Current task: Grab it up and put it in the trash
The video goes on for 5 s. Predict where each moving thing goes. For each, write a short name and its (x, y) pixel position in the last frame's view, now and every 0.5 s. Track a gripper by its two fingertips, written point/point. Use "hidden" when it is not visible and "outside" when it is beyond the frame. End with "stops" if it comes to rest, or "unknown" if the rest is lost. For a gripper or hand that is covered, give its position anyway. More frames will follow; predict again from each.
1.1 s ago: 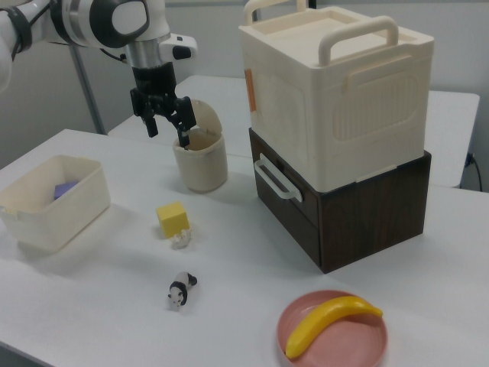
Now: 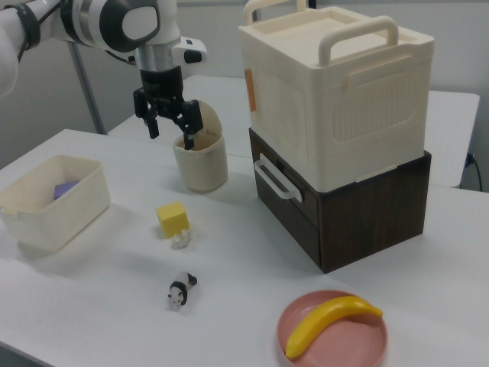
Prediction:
crumpled white paper ball: (181, 239) (181, 239) (181, 239) (181, 239) (181, 239) (181, 239) (182, 231) (184, 222) (188, 199) (193, 171) (192, 160)
gripper: (189, 147)/(157, 137) (187, 150)/(155, 141) (192, 186)/(157, 188) (199, 205)/(164, 214) (196, 227)/(162, 234) (196, 229)/(162, 236) (197, 238)/(170, 245) (185, 237)/(179, 238) (194, 194)/(189, 195) (199, 170)/(194, 171) (194, 135)/(189, 136)

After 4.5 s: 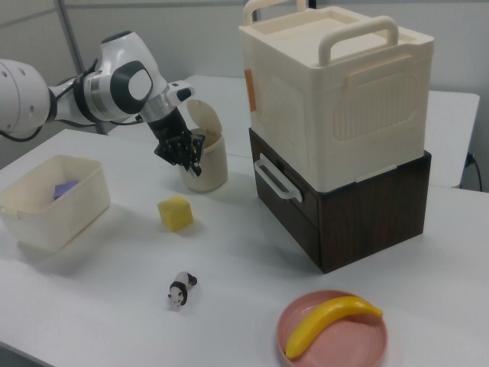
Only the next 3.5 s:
crumpled white paper ball: (193, 172) (192, 161) (190, 150) (189, 139) hidden hidden hidden hidden
gripper: (199, 173)/(194, 174) (195, 137)/(190, 138) (184, 131)/(180, 132) (191, 133)/(186, 135) (205, 139)/(192, 144) (210, 129)/(184, 140) (206, 115)/(179, 125) (167, 132)/(136, 135)

